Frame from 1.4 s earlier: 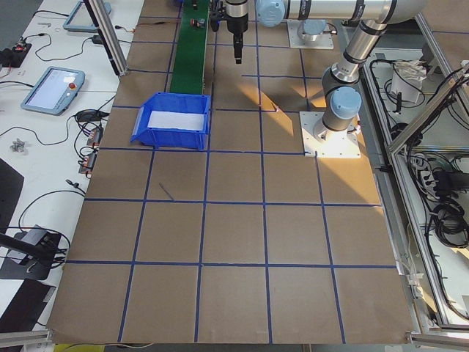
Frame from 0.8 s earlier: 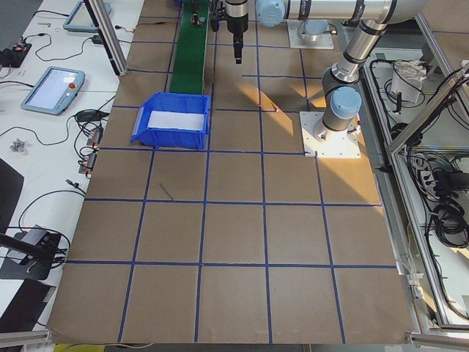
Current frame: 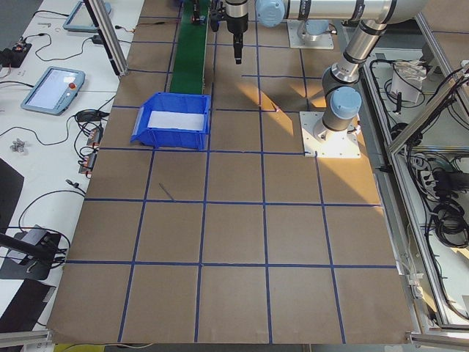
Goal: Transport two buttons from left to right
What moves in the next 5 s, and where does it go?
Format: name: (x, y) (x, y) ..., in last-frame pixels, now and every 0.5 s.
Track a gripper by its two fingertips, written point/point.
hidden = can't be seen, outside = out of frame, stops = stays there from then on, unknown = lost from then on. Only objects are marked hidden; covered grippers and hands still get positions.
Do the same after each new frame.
small red and black button: (198, 20) (196, 6) hidden hidden hidden hidden hidden hidden hidden hidden hidden
robot's right gripper: (197, 23)/(197, 16) (195, 13)/(195, 9) outside outside outside outside outside outside outside outside outside

